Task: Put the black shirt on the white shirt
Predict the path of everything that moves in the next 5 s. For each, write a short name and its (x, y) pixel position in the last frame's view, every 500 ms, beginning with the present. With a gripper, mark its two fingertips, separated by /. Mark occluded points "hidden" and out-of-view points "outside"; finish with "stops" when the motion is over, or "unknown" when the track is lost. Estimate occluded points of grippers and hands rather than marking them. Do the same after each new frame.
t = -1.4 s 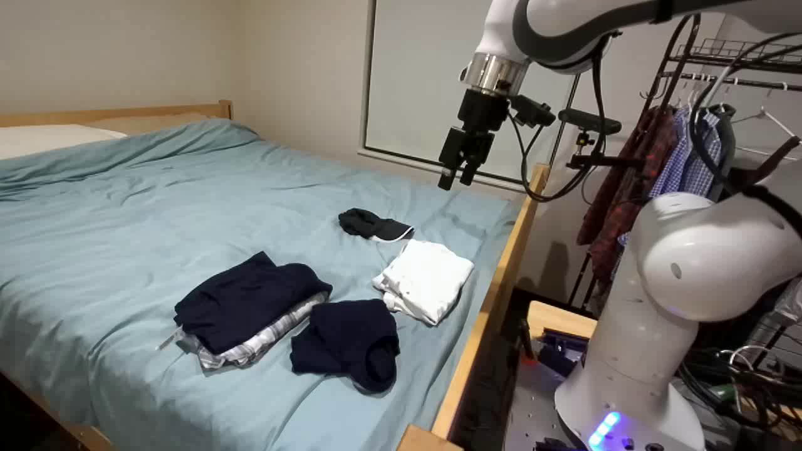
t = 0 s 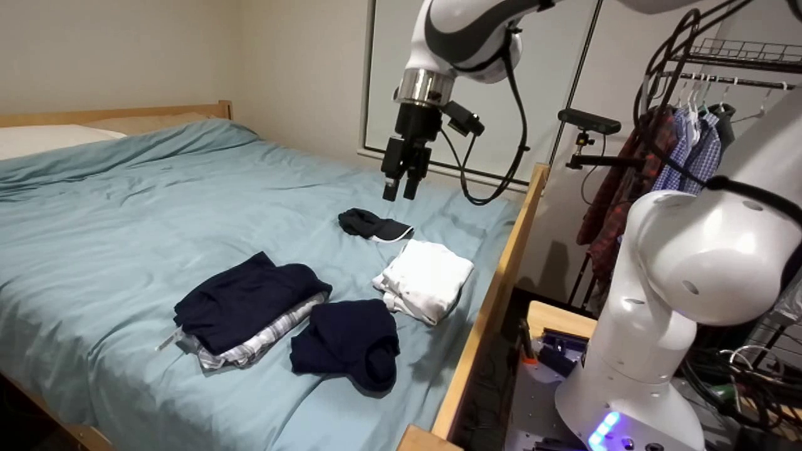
dark navy shirt: (347, 342) (347, 342) (347, 342) (347, 342) (347, 342) (347, 342) (345, 340) (342, 334) (368, 310) (395, 286) (410, 275)
gripper: (410, 199)/(391, 200) (396, 207)/(378, 213) (377, 250)/(366, 266) (358, 285)/(348, 304) (355, 298)/(346, 317) (348, 303)/(341, 323) (342, 312)/(338, 323) (341, 308)/(338, 311) (366, 282)/(363, 284) (406, 256)/(403, 258) (436, 217)/(433, 219)

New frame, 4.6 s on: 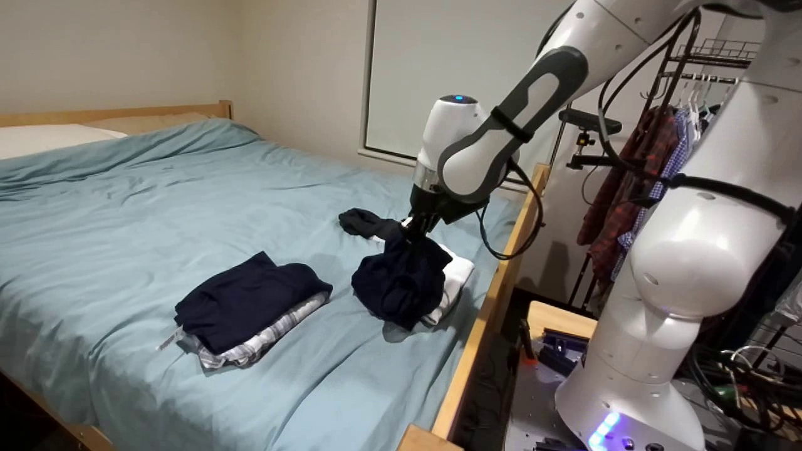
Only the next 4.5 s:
dark navy shirt: (401, 281) (412, 274) (423, 268) (433, 262) stops
gripper: (414, 248)/(410, 250) (436, 218)/(433, 220) (433, 244)/(431, 246) (447, 240)/(445, 242) (435, 224)/(431, 233) (420, 211)/(413, 224) (425, 190)/(410, 200) (420, 167)/(402, 180) (358, 206)/(338, 222) (333, 231)/(307, 248)

